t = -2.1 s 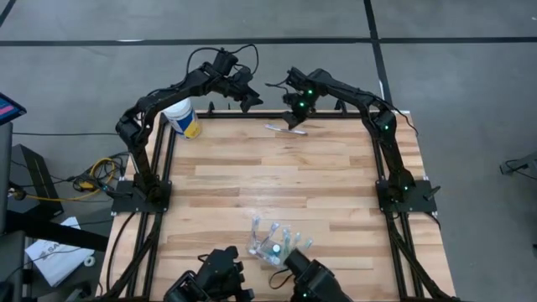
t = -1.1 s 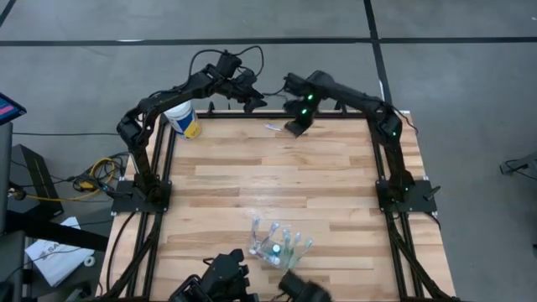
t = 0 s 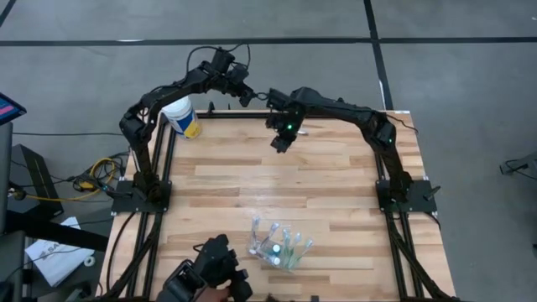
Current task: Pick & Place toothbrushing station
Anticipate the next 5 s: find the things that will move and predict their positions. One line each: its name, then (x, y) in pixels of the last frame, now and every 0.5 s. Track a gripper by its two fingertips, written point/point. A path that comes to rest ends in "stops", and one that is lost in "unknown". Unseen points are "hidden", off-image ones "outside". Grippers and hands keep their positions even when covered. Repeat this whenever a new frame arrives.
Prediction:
robot's left gripper: (254, 92)/(258, 97) (265, 106)/(265, 107) (273, 120)/(273, 120) (269, 125)/(269, 125) (259, 138)/(259, 138) (273, 118)/(273, 118) (276, 89)/(277, 90) (238, 51)/(243, 56) (239, 69)/(244, 74) stops
robot's right gripper: (279, 152)/(279, 152) (290, 124)/(290, 124) (312, 100)/(312, 100) (316, 99)/(316, 99) (316, 99)/(316, 99) (314, 96)/(314, 96) (310, 115)/(311, 114) (301, 131)/(306, 127) (298, 131)/(303, 126) (301, 130)/(306, 126) (294, 122)/(296, 120)

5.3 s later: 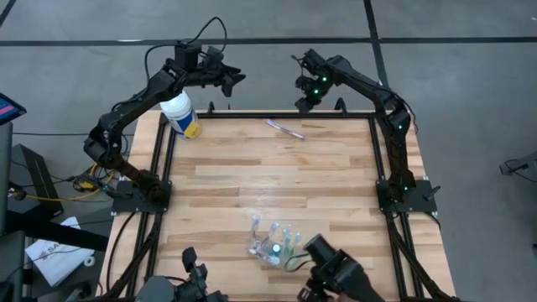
robot's left gripper: (241, 71)/(245, 76) (240, 70)/(245, 75) (240, 68)/(245, 72) (240, 66)/(245, 70) (240, 65)/(245, 70) (240, 65)/(245, 70) (240, 66)/(245, 70) (242, 70)/(246, 74) (242, 71)/(246, 75) (243, 84)/(247, 88) (237, 77)/(241, 82)
robot's right gripper: (300, 113)/(302, 111) (309, 112)/(312, 111) (320, 116)/(322, 115) (321, 119)/(321, 119) (313, 134)/(313, 134) (307, 131)/(307, 131) (298, 141)/(298, 141) (297, 132)/(297, 132) (301, 138)/(301, 138) (276, 151)/(276, 151) (291, 136)/(291, 136)

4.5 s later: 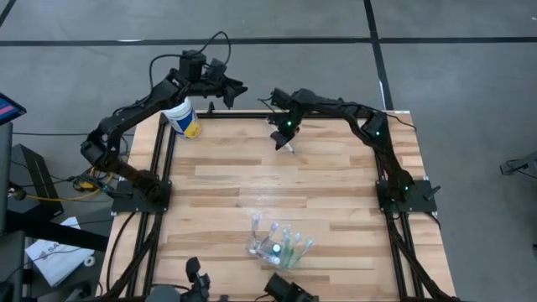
robot's left gripper: (243, 84)/(247, 88) (237, 77)/(241, 82) (237, 77)/(241, 82) (238, 79)/(241, 84) (235, 95)/(240, 100) (263, 134)/(270, 137) (268, 143)/(276, 144) (268, 145)/(271, 146) (275, 150)/(276, 150) (272, 144)/(281, 146) (262, 158)/(271, 160)
robot's right gripper: (276, 151)/(276, 151) (291, 136)/(291, 136) (291, 141)/(291, 141) (278, 144)/(278, 144) (295, 128)/(295, 128) (331, 85)/(334, 81) (329, 81)/(333, 74) (320, 73)/(323, 68) (324, 60)/(327, 54) (324, 64)/(328, 58) (325, 65)/(327, 59)

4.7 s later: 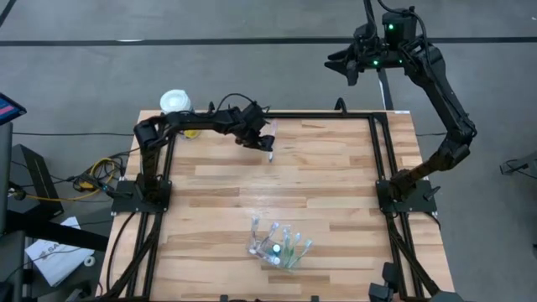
purple and white toothbrush: (273, 141) (273, 141) (274, 142) (276, 140) (267, 130) (253, 119) (260, 113) (259, 109) (259, 105) (258, 105) (263, 91)
robot's left gripper: (263, 149)/(272, 151) (266, 163)/(274, 164) (272, 165)/(274, 166) (279, 156)/(279, 156) (274, 128)/(274, 128) (256, 107)/(256, 107) (257, 98)/(257, 98) (256, 92)/(256, 92) (255, 89)/(255, 89) (254, 88)/(254, 88) (255, 101)/(253, 103)
robot's right gripper: (325, 65)/(328, 59) (324, 65)/(327, 59) (325, 65)/(327, 59) (325, 64)/(327, 59) (321, 77)/(324, 71) (308, 89)/(310, 83) (289, 97)/(291, 90) (273, 101)/(274, 95) (257, 112)/(257, 106) (258, 110)/(257, 109) (261, 99)/(261, 99)

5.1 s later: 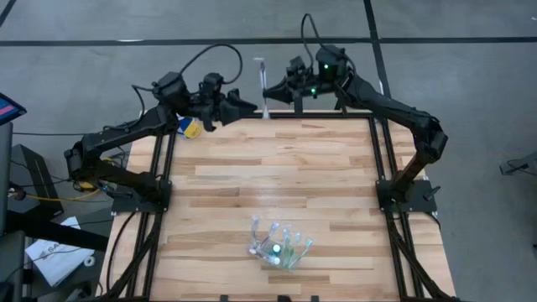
purple and white toothbrush: (263, 88) (277, 73) (290, 58) (268, 75) (246, 87) (238, 108) (231, 114) (232, 108) (229, 108) (216, 92) (207, 99)
robot's left gripper: (257, 106)/(254, 109) (252, 103)/(254, 107) (237, 74)/(236, 73) (239, 87)/(237, 83) (242, 87)/(239, 83) (237, 77)/(233, 74) (241, 85)/(237, 82) (244, 90)/(240, 87) (242, 86)/(241, 86) (221, 70)/(221, 70) (198, 74)/(198, 75)
robot's right gripper: (263, 94)/(263, 94) (284, 68)/(284, 68) (297, 56)/(297, 56) (268, 82)/(268, 82) (250, 84)/(250, 84) (239, 110)/(239, 110) (233, 111)/(233, 111) (234, 106)/(234, 106) (232, 108)/(231, 107) (262, 59)/(264, 46) (324, 12)/(338, 2)

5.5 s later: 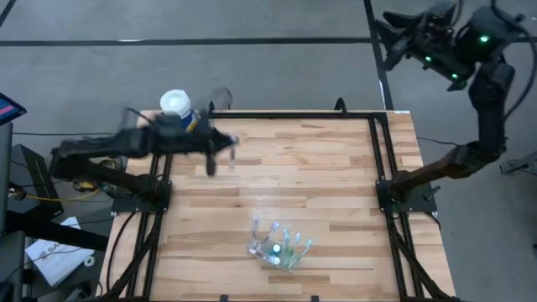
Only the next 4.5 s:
purple and white toothbrush: (232, 152) (241, 187) (249, 223) (253, 236) (253, 234) stops
robot's left gripper: (237, 137)/(237, 137) (250, 181)/(250, 182) (244, 221)/(243, 222) (266, 233)/(266, 234) (259, 223)/(259, 224) (254, 223)/(254, 223) (254, 223)/(255, 228) (255, 218)/(256, 233) (252, 202)/(252, 219) (199, 162)/(194, 175)
robot's right gripper: (372, 22)/(381, 15) (380, 23)/(387, 17) (367, 33)/(374, 26) (370, 48)/(374, 39) (368, 60)/(371, 50) (348, 75)/(350, 63) (349, 77)/(351, 65) (353, 86)/(353, 74) (357, 98)/(356, 86) (419, 146)/(410, 134)

